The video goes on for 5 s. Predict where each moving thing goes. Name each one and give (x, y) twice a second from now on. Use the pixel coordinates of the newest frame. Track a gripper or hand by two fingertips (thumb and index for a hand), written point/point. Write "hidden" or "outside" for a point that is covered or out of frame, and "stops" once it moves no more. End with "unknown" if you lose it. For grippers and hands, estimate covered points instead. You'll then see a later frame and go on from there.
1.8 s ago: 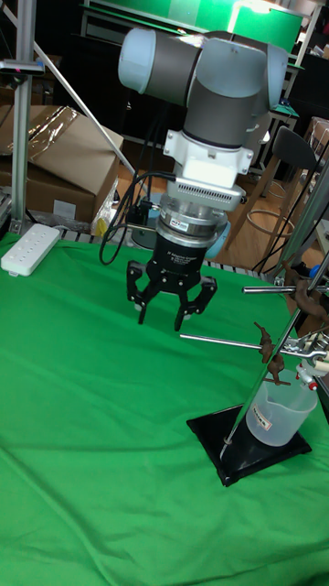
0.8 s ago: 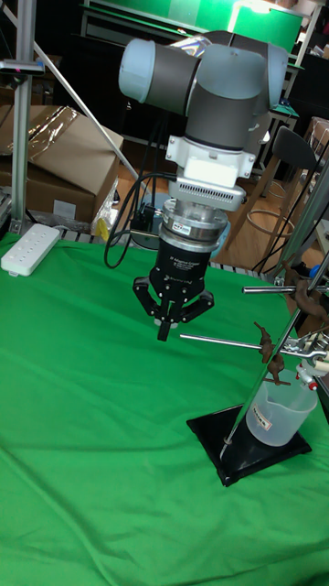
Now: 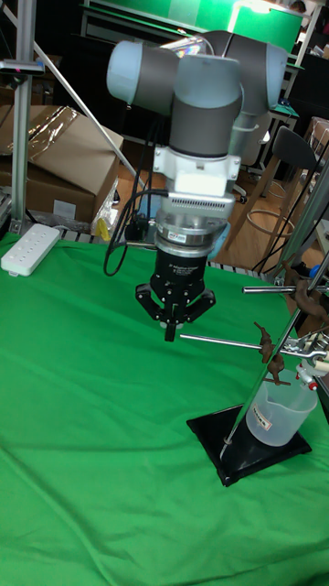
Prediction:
black two-finger gripper: (167, 340)/(172, 341) (176, 334)/(180, 334) (196, 340)/(200, 340) (218, 350)/(223, 349) (233, 344)/(237, 343) (245, 338)/(249, 337) (257, 338)/(261, 337) (270, 347)/(274, 345) (277, 355)/(281, 353) (276, 359)/(280, 357) (275, 363)/(279, 361)

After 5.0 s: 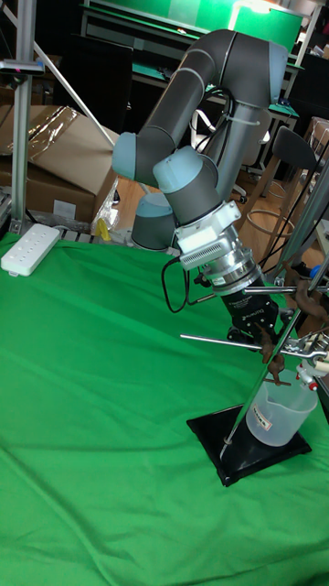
black two-finger gripper: (275, 363)/(279, 361) (275, 359)/(279, 357) (278, 352)/(281, 350) (278, 352)/(282, 350) (280, 354)/(283, 351) (282, 355)/(285, 352) (282, 357)/(285, 354) (283, 359)/(286, 356) (285, 360)/(287, 358) (286, 362)/(288, 359) (289, 363)/(292, 361)

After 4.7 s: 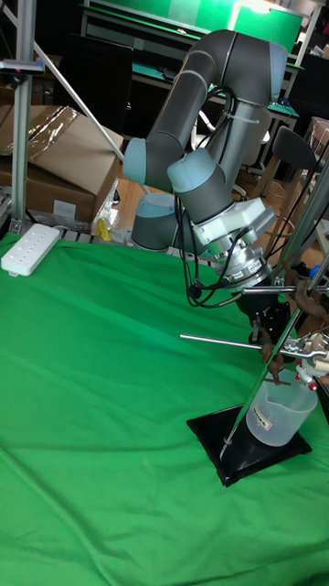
black two-finger gripper: (289, 362)/(292, 359) (289, 364)/(292, 361) (289, 366)/(291, 363) (289, 367)/(292, 365) (290, 368)/(293, 365) (290, 367)/(292, 365) (287, 365)/(290, 363) (288, 361)/(290, 359) (289, 357)/(291, 355) (294, 354)/(297, 351) (298, 352)/(300, 349)
human hand: (305, 369)/(298, 362) (307, 370)/(300, 362) (309, 372)/(302, 363) (315, 375)/(307, 365) outside outside outside outside outside outside outside

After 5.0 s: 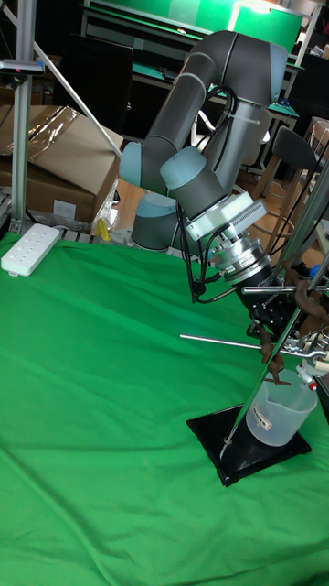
black two-finger gripper: (298, 352)/(300, 349) (301, 352)/(304, 349) (305, 352)/(308, 350) (305, 353)/(307, 351) (302, 355)/(304, 353) stops
human hand: outside outside (314, 380)/(299, 363) (315, 380)/(304, 368) outside outside outside outside outside outside outside

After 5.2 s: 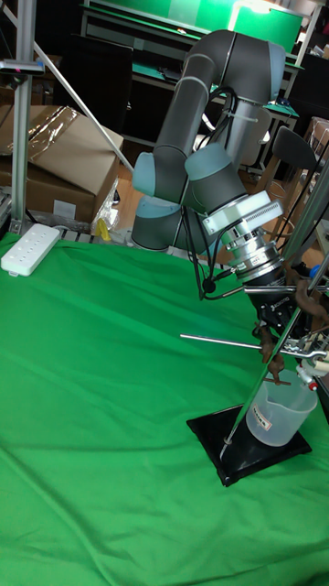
black two-finger gripper: (301, 357)/(304, 354) (297, 360)/(300, 357) (292, 363)/(295, 361) (289, 363)/(292, 360) (284, 359)/(287, 356) (280, 360)/(284, 357) (279, 361)/(283, 359) (281, 360)/(285, 358) (284, 361)/(288, 359) (286, 362)/(290, 360) (288, 364)/(291, 362)
human hand: outside outside outside outside outside outside (305, 364)/(297, 367) (304, 364)/(295, 370) (303, 364)/(294, 374) (302, 365)/(294, 377) (302, 365)/(294, 380)

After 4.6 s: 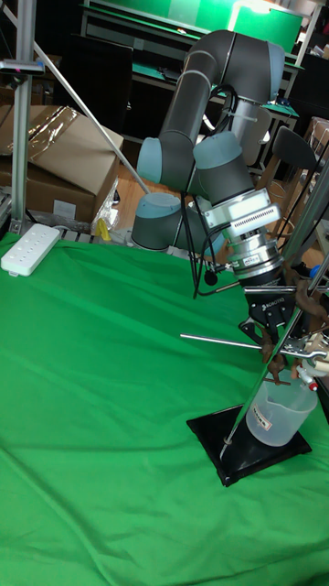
black two-finger gripper: (286, 362)/(290, 360) (288, 364)/(292, 362) (290, 366)/(294, 364) (285, 369)/(289, 367) (282, 371)/(286, 369) (282, 373)/(286, 371) (285, 373)/(289, 371) (289, 371)/(294, 369) (289, 373)/(293, 371) (290, 376)/(294, 374) (291, 378)/(296, 376)
human hand: (302, 365)/(294, 378) (302, 366)/(294, 380) (302, 366)/(294, 381) (315, 363)/(307, 364) outside outside outside outside outside outside outside

